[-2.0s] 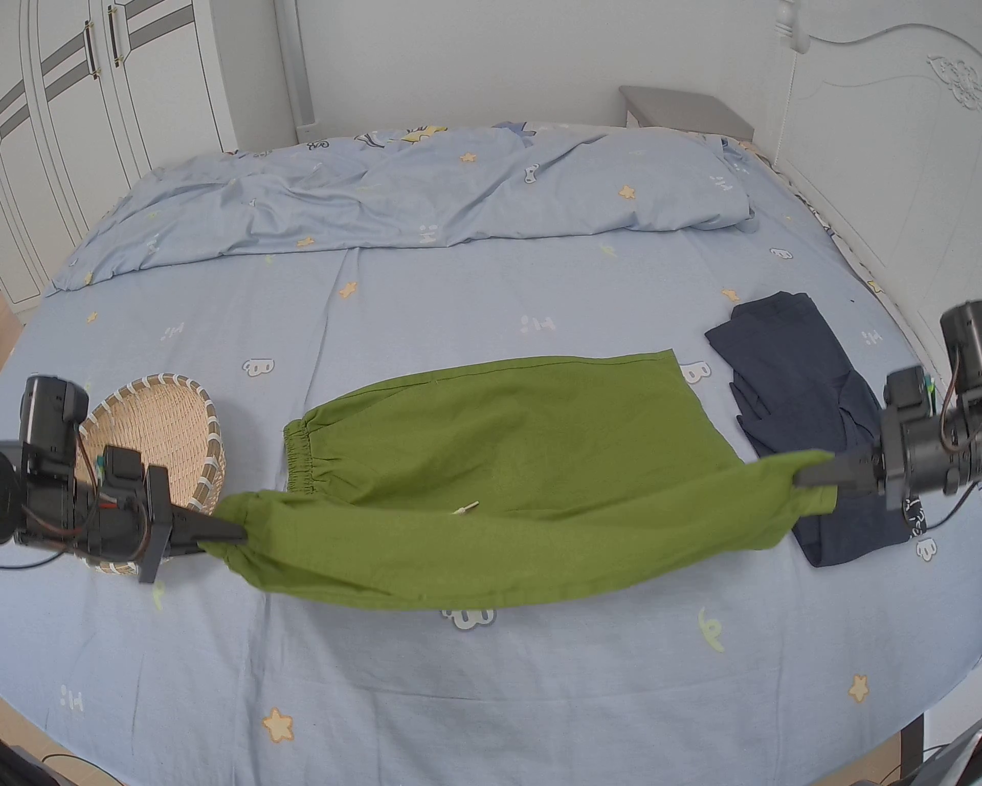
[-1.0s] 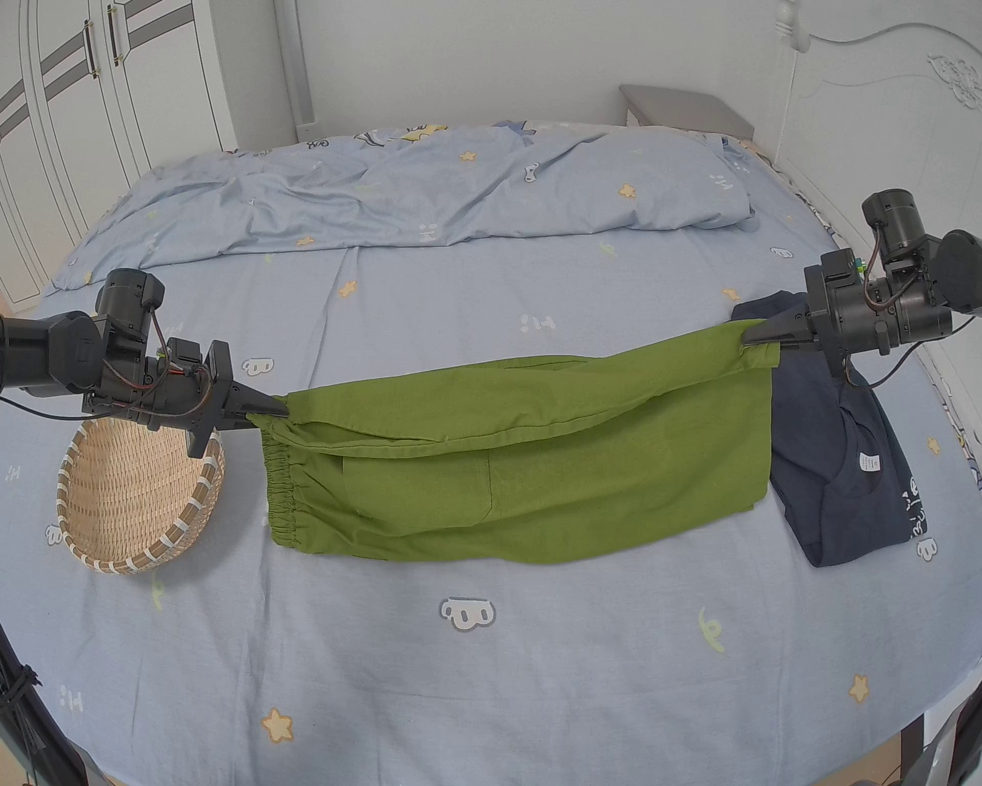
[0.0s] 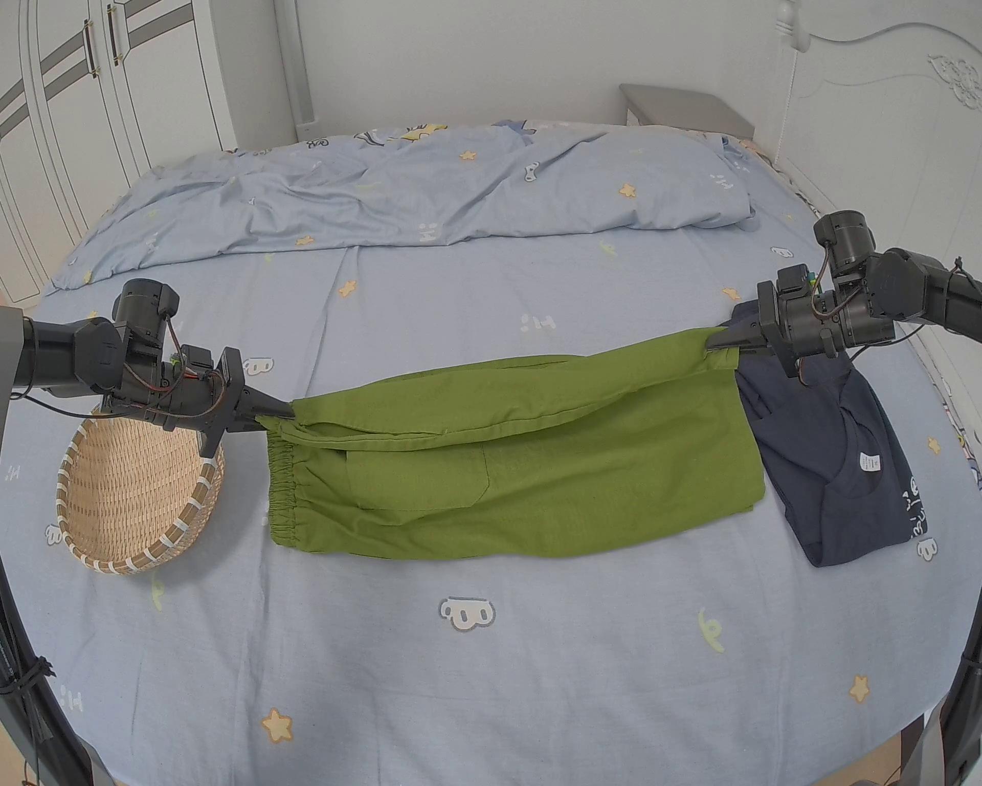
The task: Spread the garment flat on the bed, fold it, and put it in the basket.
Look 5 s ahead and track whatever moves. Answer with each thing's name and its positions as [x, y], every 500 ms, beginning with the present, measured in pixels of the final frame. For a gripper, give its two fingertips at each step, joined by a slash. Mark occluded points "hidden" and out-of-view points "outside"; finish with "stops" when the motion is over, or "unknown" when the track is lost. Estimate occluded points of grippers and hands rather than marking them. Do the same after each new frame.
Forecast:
green shorts: [517, 450] [511, 456] [511, 451] [509, 445] [509, 447] [509, 447] [509, 447] [509, 447] [509, 448] [503, 448] [491, 447]
robot's left gripper: [282, 417]/[286, 409] [276, 440]/[310, 378] [322, 430]/[357, 367] [322, 388]/[354, 327] [310, 415]/[344, 352] [280, 452]/[314, 402] [272, 485]/[309, 451] [289, 488]/[322, 449] [304, 484]/[326, 451] [305, 464]/[308, 455] [289, 449]/[292, 440]
robot's right gripper: [704, 347]/[707, 351] [676, 341]/[710, 381] [688, 360]/[721, 401] [748, 338]/[767, 381] [759, 334]/[778, 378] [766, 350]/[782, 396] [775, 370]/[788, 413] [775, 371]/[788, 414] [772, 373]/[786, 416] [748, 421]/[770, 453] [715, 471]/[743, 499]

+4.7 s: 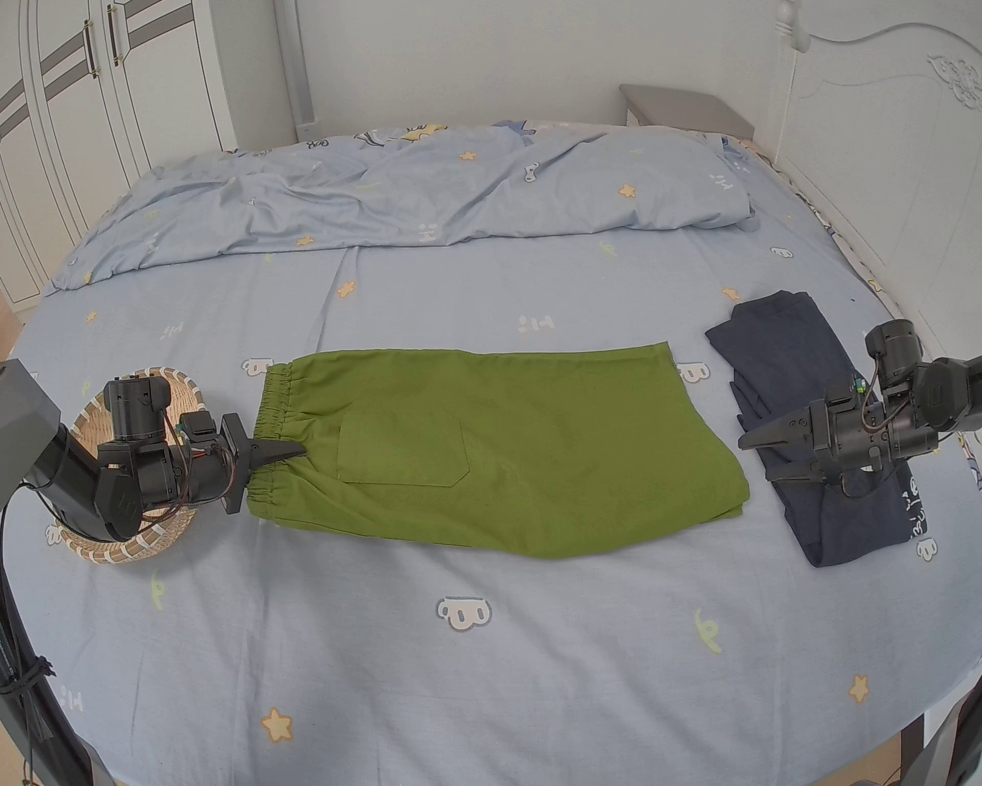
green shorts: [493, 447] [489, 447] [490, 446] [492, 448] [490, 476] [487, 562] [479, 630] [468, 639] [453, 632] [414, 617] [422, 616]
robot's left gripper: [293, 454]/[296, 445] [290, 449]/[293, 440] [292, 449]/[295, 440] [292, 450]/[295, 441] [279, 484]/[283, 475] [255, 570]/[259, 563] [237, 646]/[242, 641] [225, 640]/[230, 635] [207, 601]/[214, 599] [166, 555]/[175, 554] [198, 548]/[209, 552]
robot's right gripper: [737, 445]/[762, 474] [702, 482]/[730, 510] [689, 478]/[716, 507] [708, 483]/[710, 489] [725, 511]/[728, 517] [734, 615]/[736, 619] [732, 684]/[735, 684] [741, 654]/[755, 660] [773, 545]/[780, 554] [787, 525]/[789, 528] [784, 531]/[786, 532]

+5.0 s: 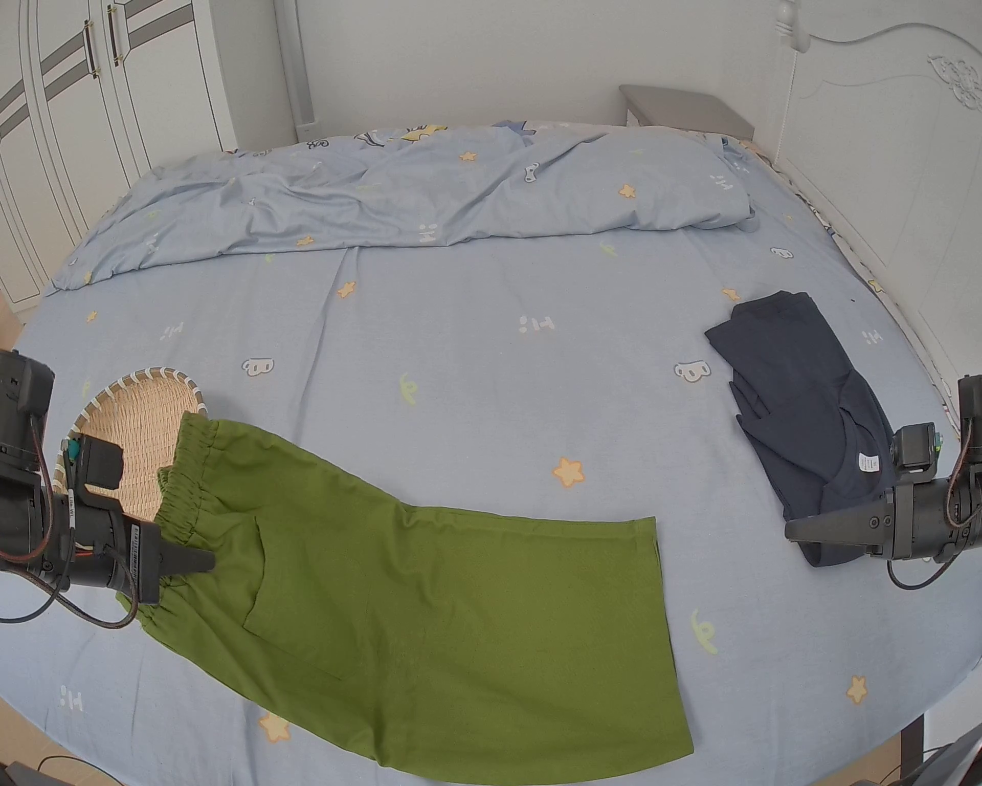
green shorts: [422, 616] [457, 611] [507, 619] [531, 630] [536, 640] [537, 645] [537, 645] [537, 645] [486, 623] [423, 595] [359, 568]
robot's left gripper: [198, 548]/[209, 552] [315, 553]/[331, 562] [465, 579]/[486, 584] [555, 615]/[577, 619] [580, 634]/[704, 652] [509, 592]/[622, 582] [357, 590]/[416, 561] [424, 640]/[485, 626] [468, 658]/[488, 653] [382, 562]/[386, 558] [306, 541]/[310, 538]
robot's right gripper: [784, 531]/[786, 532] [765, 545]/[779, 540] [764, 547]/[778, 540] [765, 543]/[780, 537] [766, 539]/[780, 535] [763, 546]/[777, 540] [782, 518]/[793, 518] [794, 510]/[802, 509] stops

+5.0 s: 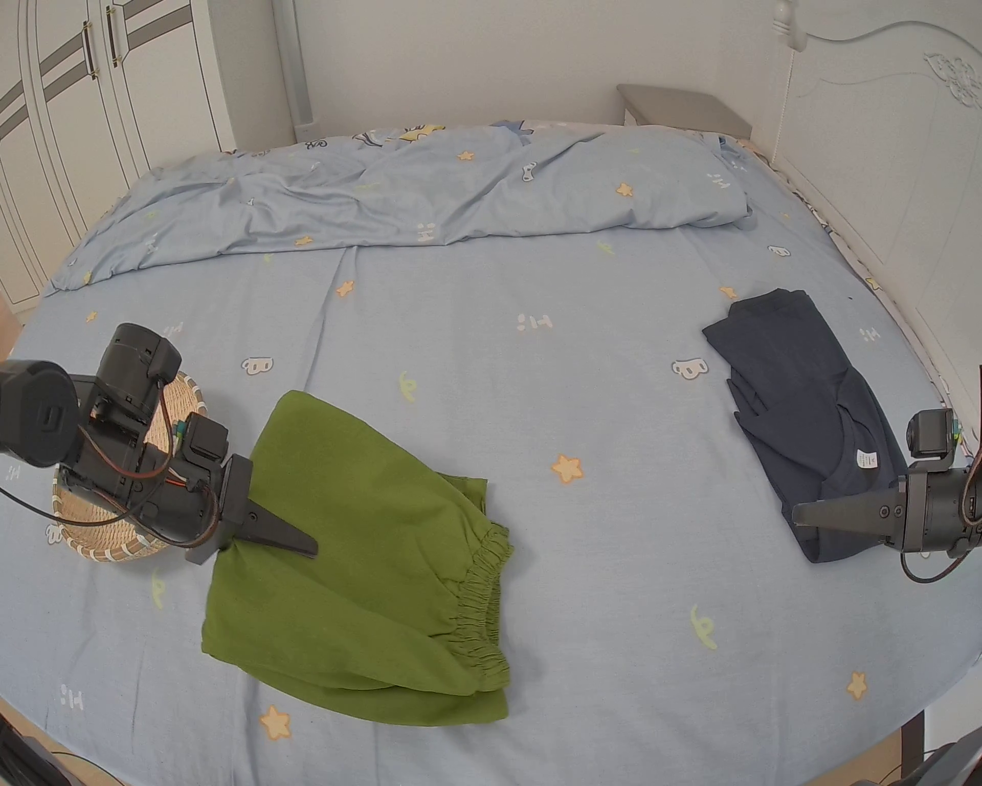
green shorts: [359, 568] [333, 537] [335, 516] [337, 495] [317, 414] [284, 415] [270, 446] [270, 458] [270, 470] stops
woven basket: [132, 465] [175, 470] [207, 478] [239, 487] stops
robot's left gripper: [306, 541]/[310, 538] [287, 511]/[291, 508] [305, 523]/[310, 521] [320, 463]/[325, 464] [285, 327]/[289, 326] [217, 362]/[221, 360] [200, 476]/[204, 472] [215, 510]/[219, 506] [225, 535]/[231, 530] [168, 532]/[224, 489] [106, 511]/[169, 472]
robot's right gripper: [791, 516]/[799, 515] [791, 518]/[798, 516] [791, 520]/[798, 517] [791, 520]/[798, 518] [786, 531]/[793, 525] [798, 529]/[801, 519] [796, 537]/[798, 525] [788, 548]/[791, 533] [780, 555]/[785, 540] [781, 553]/[785, 539] [796, 582]/[799, 554]

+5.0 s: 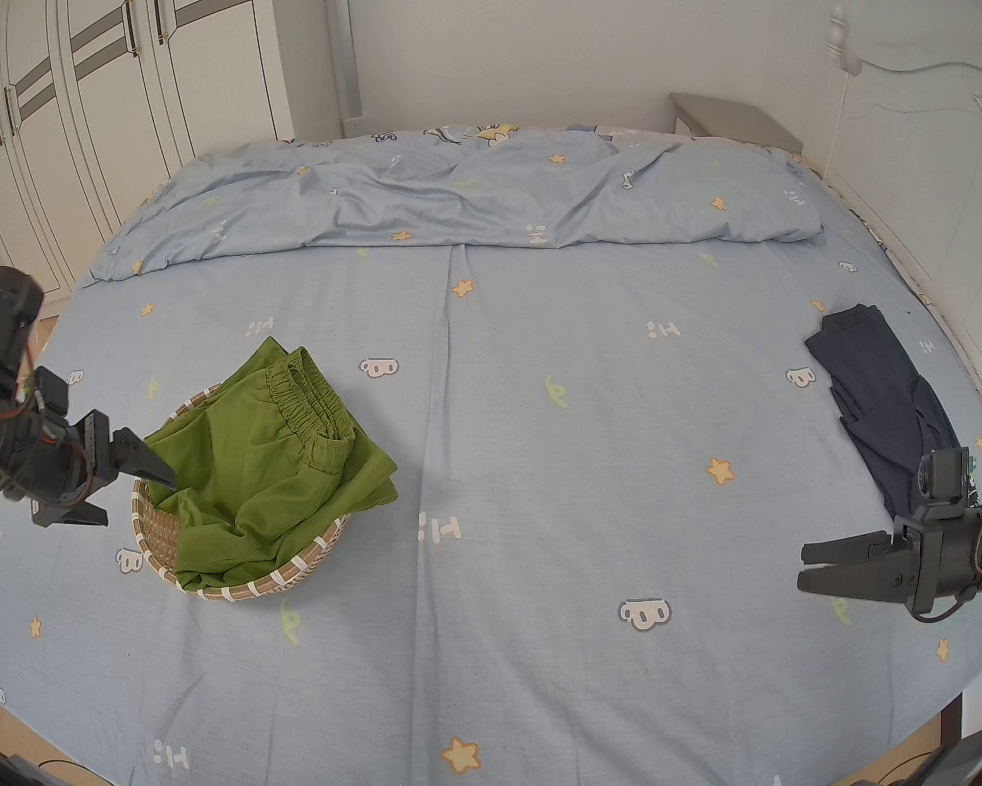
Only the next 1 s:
robot's left gripper: [106, 511]/[169, 472] [26, 560]/[66, 540] [28, 646]/[67, 673]
robot's right gripper: [796, 582]/[799, 554] [847, 678]/[851, 618] [878, 766]/[893, 679]

